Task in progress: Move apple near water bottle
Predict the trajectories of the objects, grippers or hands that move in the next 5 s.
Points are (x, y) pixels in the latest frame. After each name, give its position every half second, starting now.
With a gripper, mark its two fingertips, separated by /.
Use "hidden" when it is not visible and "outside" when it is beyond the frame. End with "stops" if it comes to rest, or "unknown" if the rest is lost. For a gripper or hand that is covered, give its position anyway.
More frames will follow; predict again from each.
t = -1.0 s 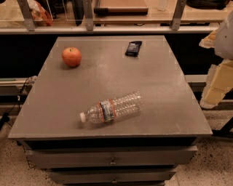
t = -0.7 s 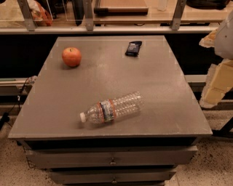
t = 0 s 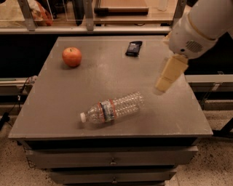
red apple: (72, 57) (72, 57) (72, 57) (72, 57) (72, 57) (72, 57) (72, 57) (72, 56) (73, 55) (80, 55) (100, 52)
robot gripper: (157, 92)/(164, 41) (144, 88)/(153, 40) (130, 83)/(143, 40) (113, 78)/(130, 40) (91, 69)/(110, 40) (74, 61)/(91, 40) (63, 60)/(79, 42) (63, 60)/(77, 45) (64, 59)/(74, 47) (71, 58)/(82, 46) (91, 56)/(102, 43)

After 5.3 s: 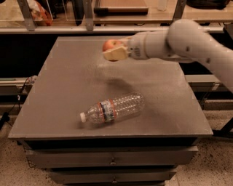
red apple: (113, 50) (145, 56) (176, 62) (179, 69) (172, 74) (162, 82) (157, 88) (155, 94) (153, 95) stops
robot gripper: (104, 54)/(116, 41) (135, 60)/(147, 47) (166, 66)/(178, 53) (169, 76)/(179, 59) (163, 83)/(173, 64) (155, 91)/(161, 70) (151, 99)/(156, 77) (150, 104)/(153, 82) (147, 106)/(150, 84) (157, 111)/(159, 81) (166, 117)/(169, 78)

